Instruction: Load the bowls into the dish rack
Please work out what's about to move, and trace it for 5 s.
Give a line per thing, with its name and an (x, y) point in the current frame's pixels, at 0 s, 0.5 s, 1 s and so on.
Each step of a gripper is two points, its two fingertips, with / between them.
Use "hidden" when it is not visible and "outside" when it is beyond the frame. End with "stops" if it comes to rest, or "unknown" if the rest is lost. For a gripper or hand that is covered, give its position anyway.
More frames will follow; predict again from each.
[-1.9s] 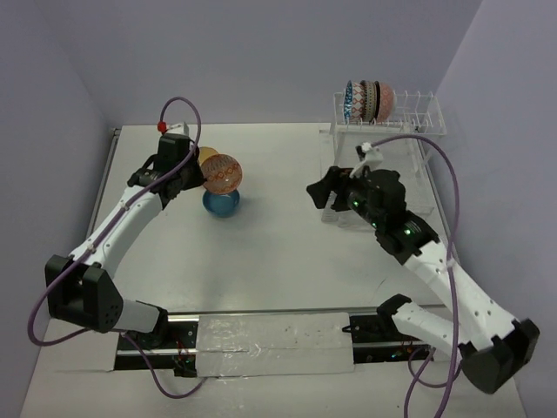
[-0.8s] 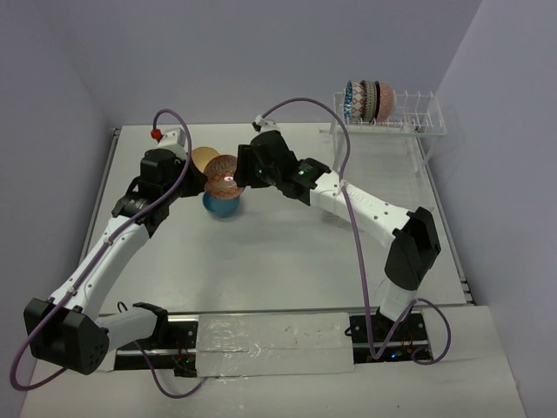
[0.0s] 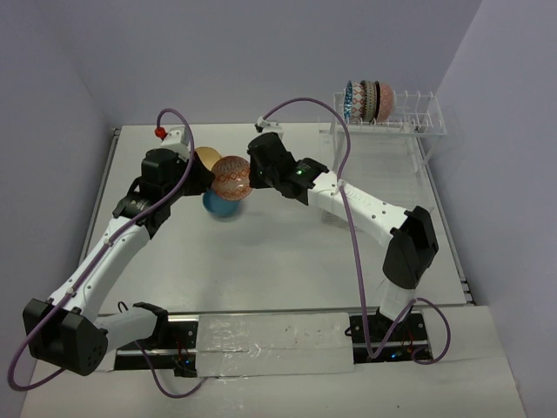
orange and blue patterned bowl: (232, 178) (263, 172) (369, 107) (423, 75) (412, 87) (407, 95) (401, 99) (396, 102) (395, 103) hidden hidden
robot's left gripper: (207, 176)/(214, 175) (186, 174)/(215, 169) (158, 181)/(190, 172) (154, 183)/(186, 175) (155, 185)/(188, 176) (156, 185)/(189, 177) (157, 185)/(189, 177) (157, 186)/(189, 178) (157, 186)/(189, 178) (158, 186)/(190, 179) (166, 193)/(197, 185)
robot's right gripper: (252, 176)/(253, 176) (286, 165)/(287, 165) (395, 95)/(397, 95) (447, 69)/(448, 69) (427, 84)/(428, 84) (420, 90)/(422, 90) (412, 93)/(414, 92) (403, 96)/(406, 94) (392, 99)/(402, 96) (380, 97)/(401, 93) (358, 112)/(396, 114)

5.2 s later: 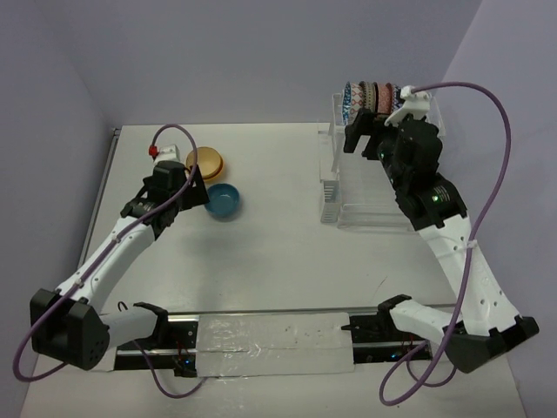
teal blue bowl: (221, 200) (221, 200) (222, 201) (225, 201) (251, 190) (268, 191) (272, 190) (273, 192) (282, 191) (344, 144) (431, 77)
robot's left gripper: (174, 200)/(204, 192) (195, 211)/(219, 202) (203, 209)/(212, 205) (209, 206)/(209, 206) (235, 186)/(235, 186) (249, 190)/(249, 190) (251, 189)/(251, 189) (251, 190)/(251, 190) (243, 188)/(265, 188) (213, 169)/(244, 163) (175, 181)/(206, 173)
robot's right gripper: (348, 128)/(383, 131) (327, 172)/(356, 172) (328, 175)/(356, 175) (322, 179)/(349, 178) (283, 193)/(309, 191) (279, 195)/(298, 194) (286, 192)/(296, 192) (290, 191)/(293, 191) (301, 191)/(301, 191) (352, 151)/(352, 151) (450, 82)/(450, 82)

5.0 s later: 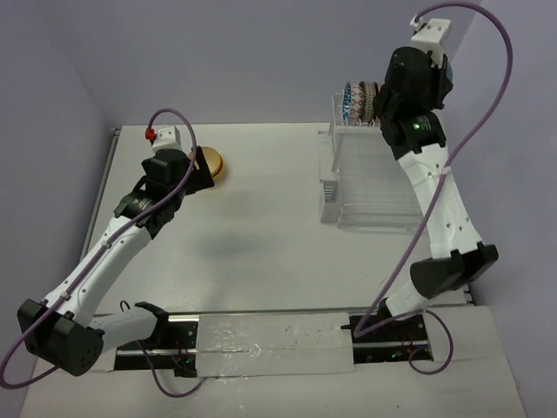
teal blue bowl: (431, 77) (430, 86) (429, 90) (421, 96) (413, 99) (407, 103) stops
robot's left gripper: (176, 179)/(208, 171) (174, 184)/(206, 178) (176, 186)/(207, 179) (177, 186)/(208, 180) (177, 186)/(208, 180) (177, 187)/(207, 180) (175, 185)/(206, 179) (174, 185)/(205, 178) (175, 188)/(204, 177) (180, 166)/(199, 156) (180, 167)/(193, 161)
robot's right gripper: (450, 86)/(450, 86) (444, 86)/(444, 86) (450, 86)/(450, 86) (436, 92)/(436, 92) (423, 96)/(423, 96) (406, 102)/(411, 100) (395, 106)/(415, 101) (365, 117)/(400, 118) (349, 175)/(381, 178) (346, 186)/(375, 188) (345, 190)/(374, 191)

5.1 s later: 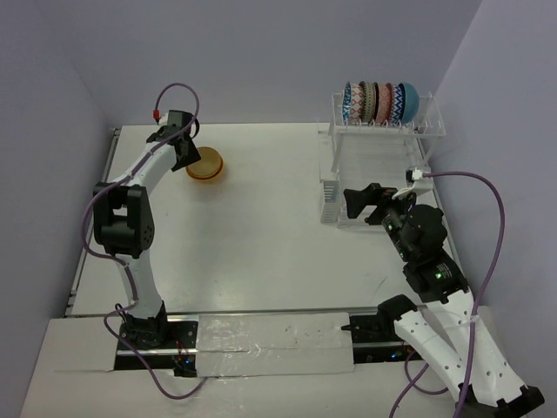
tan bowl: (204, 163) (204, 163) (206, 159) (205, 154) (214, 151) (245, 167) (254, 174) (255, 175) (256, 174) (281, 177) (326, 175)
robot's left gripper: (181, 166)/(193, 161) (187, 168)/(194, 165) (191, 165)/(192, 164) (189, 160)/(190, 159) (194, 154)/(195, 153) (225, 167)/(226, 166) (235, 173)/(236, 173) (235, 173)/(236, 173) (235, 173)/(237, 173) (221, 171)/(252, 168) (193, 168)/(223, 160)
robot's right gripper: (345, 190)/(374, 191) (346, 190)/(375, 191) (345, 191)/(374, 193) (336, 194)/(364, 195) (315, 186)/(340, 186) (280, 176)/(305, 176) (264, 172)/(285, 171) (269, 175)/(279, 174) (274, 174)/(276, 173) (288, 179)/(289, 179) (350, 172)/(351, 172)

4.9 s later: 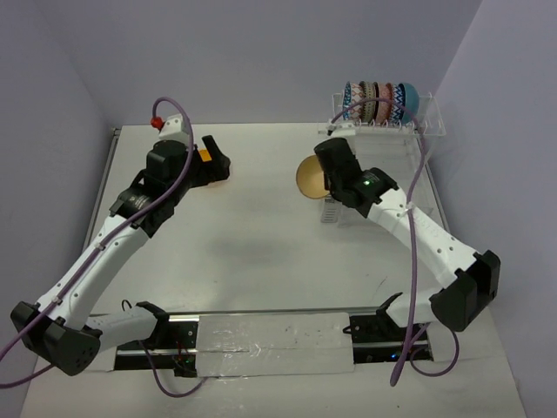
tan bowl: (317, 177) (374, 169) (399, 165) (401, 162) (396, 176) (397, 176) (395, 172) (388, 172) (394, 172) stops
robot's left gripper: (199, 166)/(229, 160) (176, 184)/(206, 177) (171, 191)/(201, 184) stops
robot's right gripper: (339, 174)/(339, 174) (398, 170)/(398, 170) (415, 167)/(416, 167) (411, 162)/(412, 162) (405, 179)/(405, 179) (406, 176)/(407, 176) (405, 170)/(406, 170) (397, 171)/(397, 170) (402, 171)/(402, 171) stops

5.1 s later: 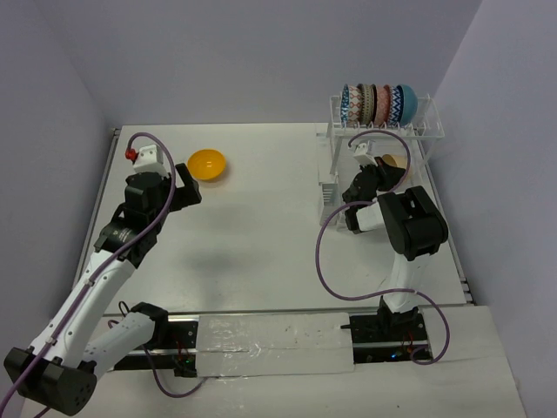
tan bowl: (395, 170) (394, 172) (387, 172) (386, 173) (387, 174) (390, 176) (392, 177) (392, 182) (397, 180) (394, 180) (385, 184)
robot's left gripper: (166, 190)/(197, 183) (164, 188)/(195, 181) (163, 188)/(194, 181) (162, 188)/(193, 180) (158, 187)/(190, 179) (157, 187)/(189, 180) stops

